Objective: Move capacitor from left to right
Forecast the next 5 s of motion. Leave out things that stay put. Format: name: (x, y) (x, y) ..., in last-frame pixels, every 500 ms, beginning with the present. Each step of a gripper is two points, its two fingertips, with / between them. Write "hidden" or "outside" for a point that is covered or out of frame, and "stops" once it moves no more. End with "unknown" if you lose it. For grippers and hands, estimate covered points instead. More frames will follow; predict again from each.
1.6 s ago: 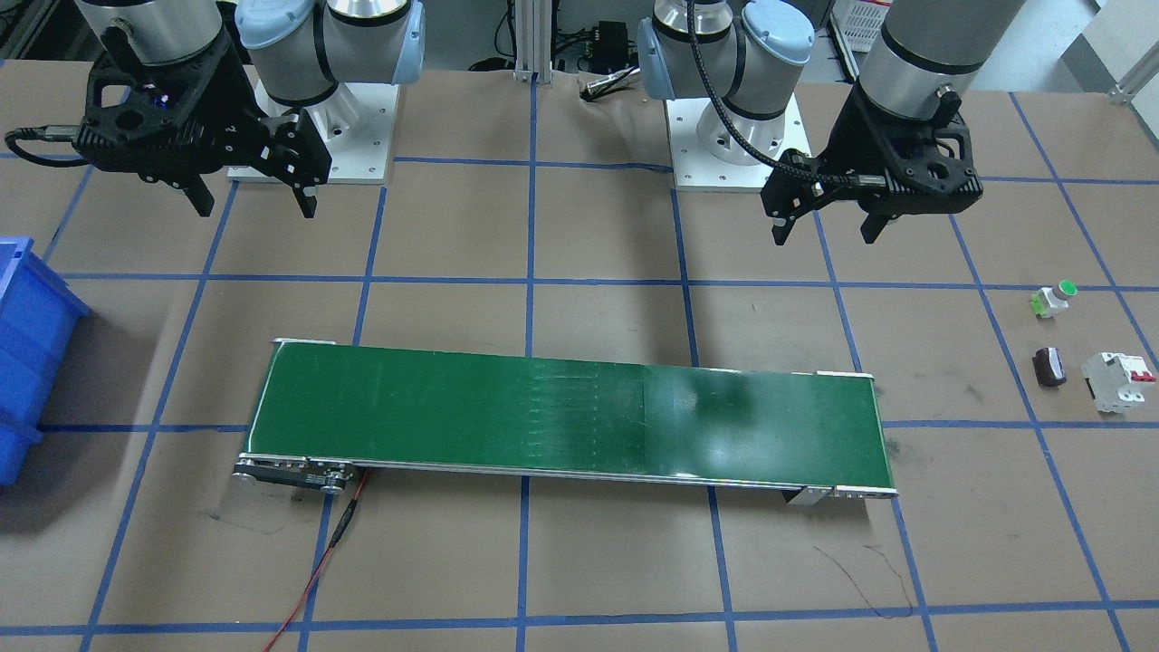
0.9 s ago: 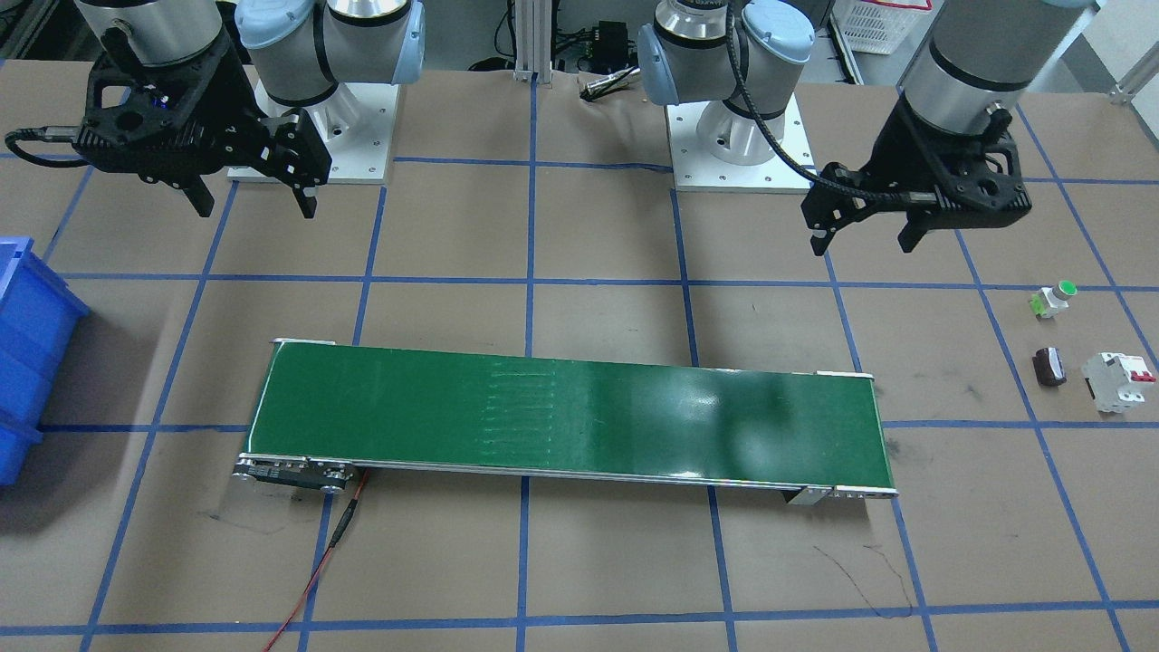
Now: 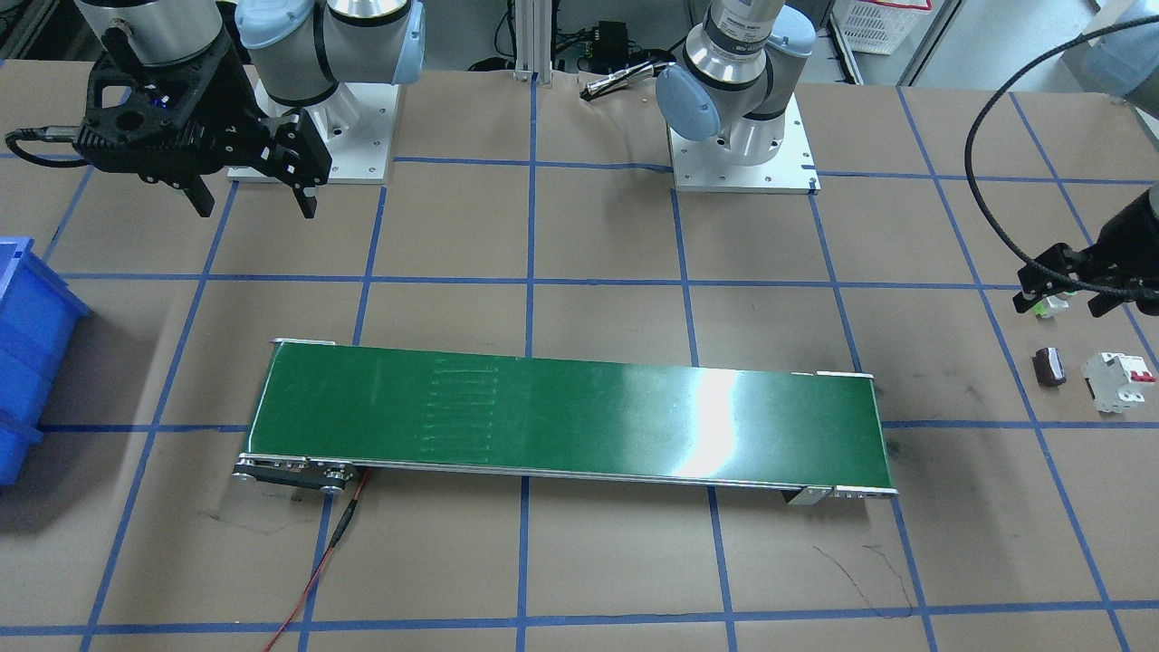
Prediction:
dark cylindrical capacitor: (1049, 366) (1049, 366) (1049, 366) (1049, 366) (1049, 366) (1052, 362) (1057, 357) (1046, 354) (984, 360) (923, 365) (892, 385)
robot's left gripper: (1088, 311)/(1019, 308) (1095, 348)/(1032, 344) (1091, 373)/(1030, 366) (1077, 374)/(1018, 367) (1076, 365)/(1018, 358) (1069, 366)/(1014, 359) (1053, 366)/(1030, 363) (1067, 350)/(1044, 347) (1003, 351)/(978, 350) (923, 358)/(898, 360) (881, 375)/(858, 377)

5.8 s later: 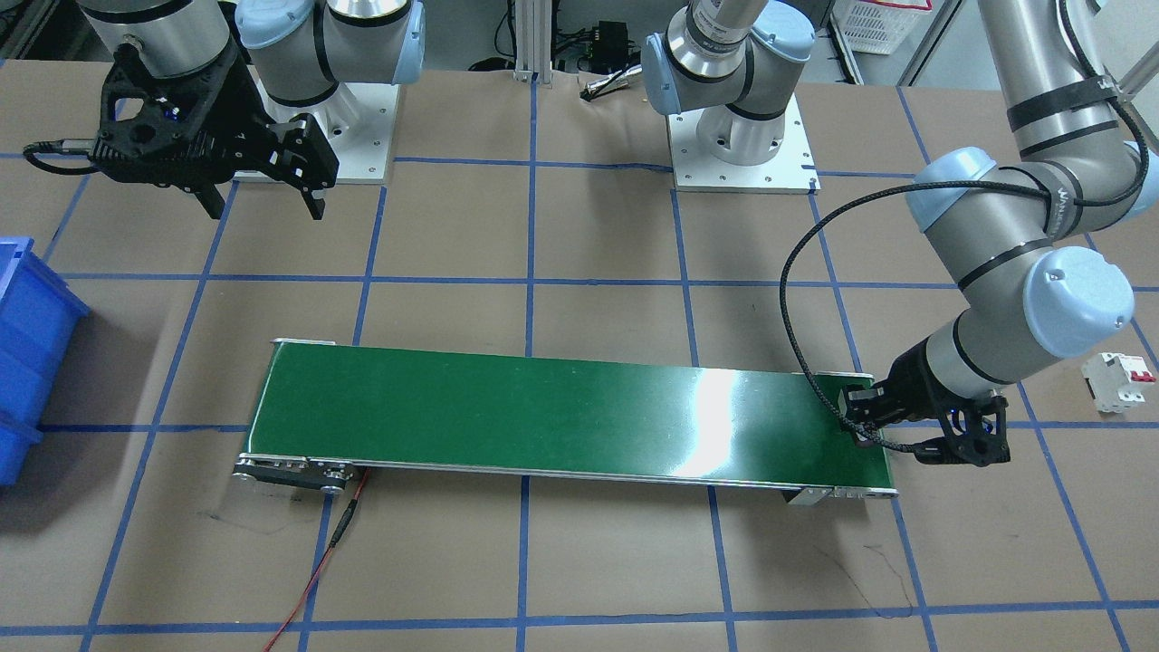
dark cylindrical capacitor: (860, 424) (852, 429) (830, 430) (795, 429) (761, 427) (723, 426) (688, 424) (654, 421) (621, 419) (588, 417) (554, 414)
robot's left gripper: (866, 422)/(843, 423) (860, 427)/(837, 426) (874, 414)/(820, 412) (885, 349)/(812, 350) (894, 319)/(820, 320) (894, 323)/(820, 324) (896, 318)/(822, 319) (887, 305)/(814, 305) (889, 310)/(816, 311) (896, 308)/(823, 310) (903, 305)/(830, 304)
robot's right gripper: (317, 214)/(224, 213) (316, 215)/(224, 214) (317, 218)/(225, 217) (317, 218)/(225, 217) (314, 223)/(222, 221) (324, 269)/(236, 268) (334, 327)/(250, 325) (337, 358)/(254, 356) (342, 372)/(262, 372) stops

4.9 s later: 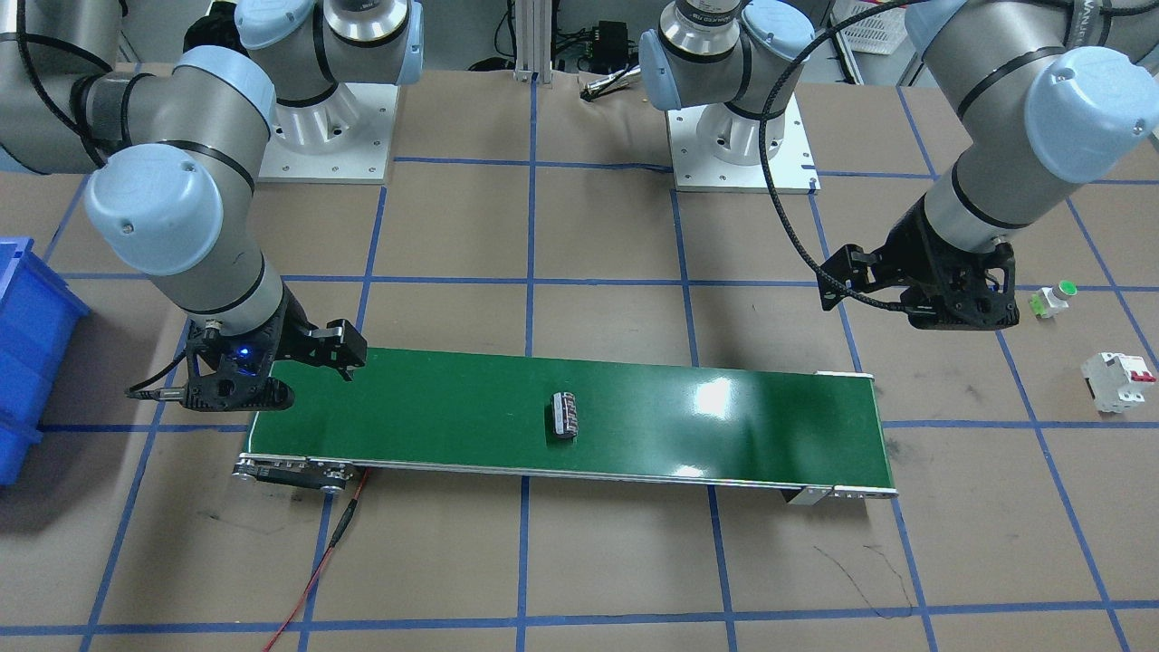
dark cylindrical capacitor: (563, 415) (528, 413) (493, 411) (458, 409) (425, 408) (390, 408) (347, 411) (304, 414) hidden hidden hidden
robot's left gripper: (900, 304)/(827, 304) (908, 306)/(835, 305) (906, 309)/(835, 307) (904, 314)/(833, 312) (903, 317)/(832, 314) (908, 322)/(836, 320) (912, 332)/(840, 330) (913, 335)/(841, 334) (911, 336)/(839, 335) (927, 331)/(853, 331) (937, 328)/(861, 330)
robot's right gripper: (347, 371)/(268, 373) (351, 377)/(274, 378) (365, 381)/(290, 379) (381, 384)/(307, 379) (398, 383)/(325, 380) (405, 389)/(337, 385) (392, 394)/(342, 392) (334, 408)/(306, 407) (180, 383)/(147, 382) outside outside

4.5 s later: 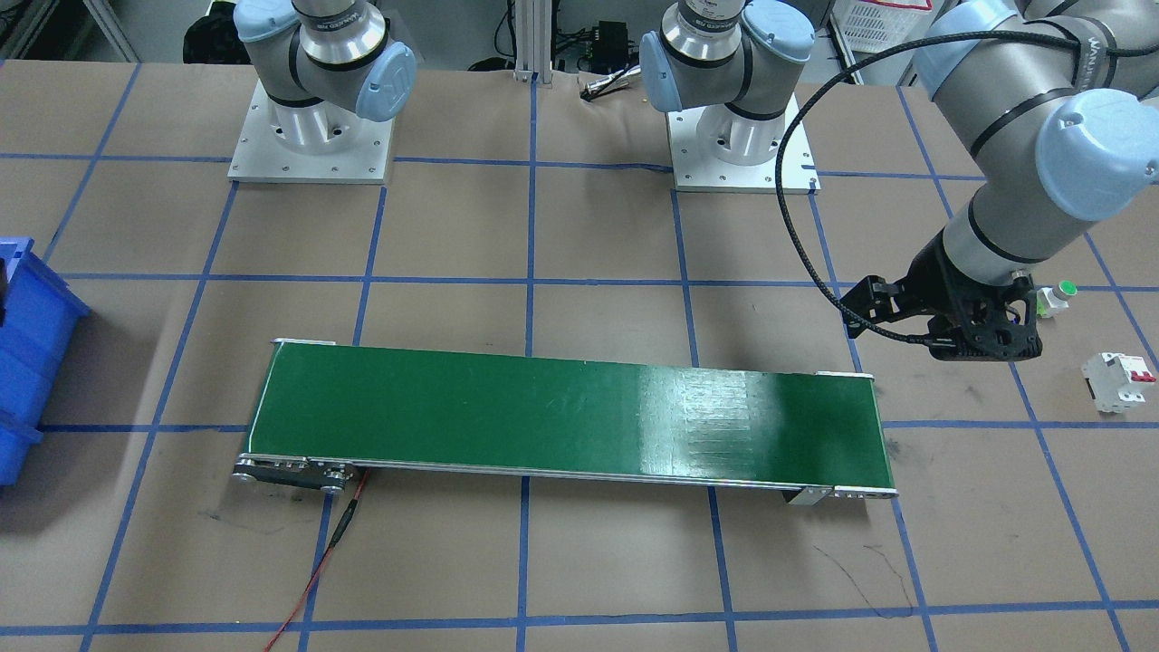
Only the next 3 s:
robot's right gripper: outside outside outside outside outside (145, 278)/(41, 285) (309, 269)/(214, 270)

